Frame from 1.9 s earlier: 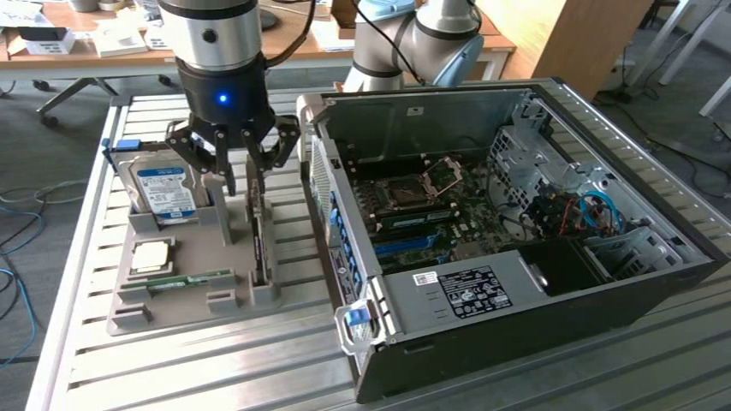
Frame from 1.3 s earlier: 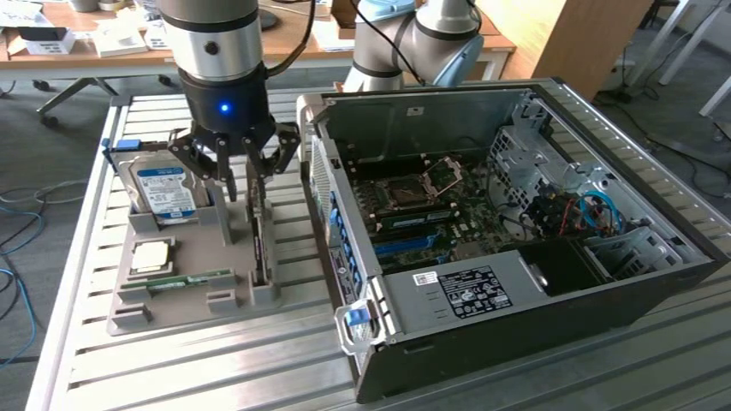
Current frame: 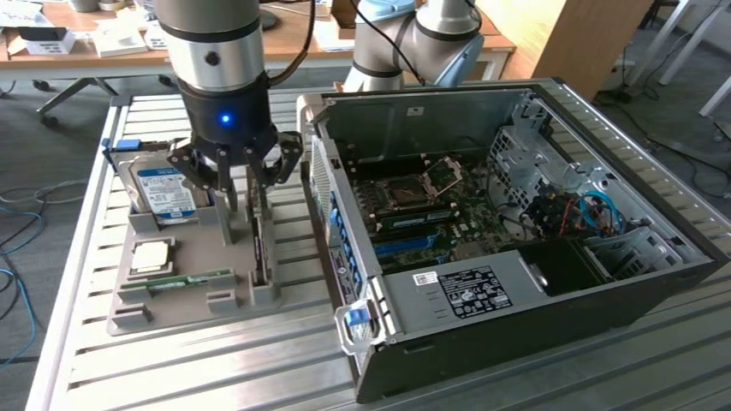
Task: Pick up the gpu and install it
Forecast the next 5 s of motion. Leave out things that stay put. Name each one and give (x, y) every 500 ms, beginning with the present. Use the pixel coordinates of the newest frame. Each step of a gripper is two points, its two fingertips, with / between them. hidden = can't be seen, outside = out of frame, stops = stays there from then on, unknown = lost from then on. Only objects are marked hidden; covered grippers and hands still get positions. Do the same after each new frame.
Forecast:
gripper: (265, 206)/(238, 209) (265, 208)/(238, 210) (266, 212)/(239, 215) (266, 217)/(240, 220) (267, 218)/(241, 221) (268, 218)/(242, 221) (269, 221)/(243, 224) (269, 223)/(244, 226) (270, 223)/(243, 226) stops

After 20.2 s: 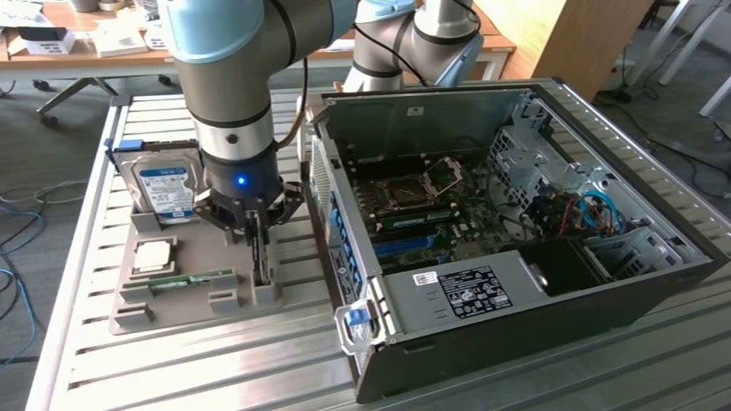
graphics card: (260, 241) (260, 241) (260, 241) (260, 240) (260, 239) (259, 235) (258, 229) (256, 224) (255, 219) (253, 209) (251, 198)
gripper: (266, 241)/(254, 243) (266, 241)/(254, 243) (266, 241)/(254, 243) (266, 241)/(254, 243) (266, 240)/(254, 242) (266, 237)/(253, 238) (265, 232)/(252, 233) (264, 225)/(251, 227) (263, 216)/(249, 218) (261, 206)/(247, 208) (259, 195)/(245, 197)

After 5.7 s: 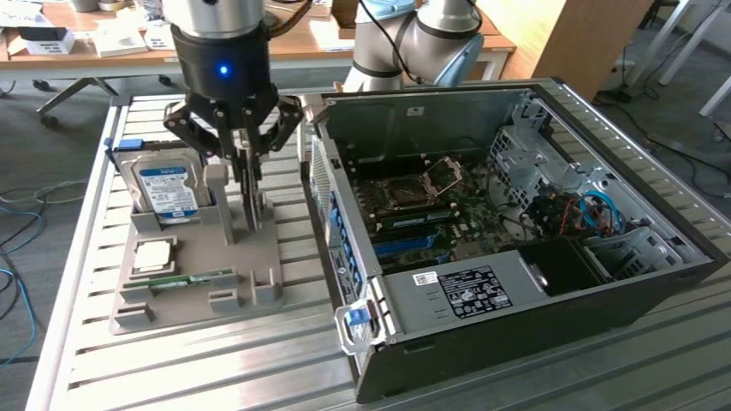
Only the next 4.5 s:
graphics card: (249, 184) (247, 171) (245, 158) (243, 147) (241, 137) (240, 128) (246, 127) (251, 127) (257, 126) (263, 126)
gripper: (257, 178)/(242, 179) (255, 165)/(240, 166) (253, 152)/(238, 153) (251, 138)/(235, 140) (250, 126)/(233, 128) (249, 123)/(232, 125) (250, 123)/(233, 124) (254, 123)/(237, 124) (261, 122)/(245, 123) (271, 121)/(254, 122)

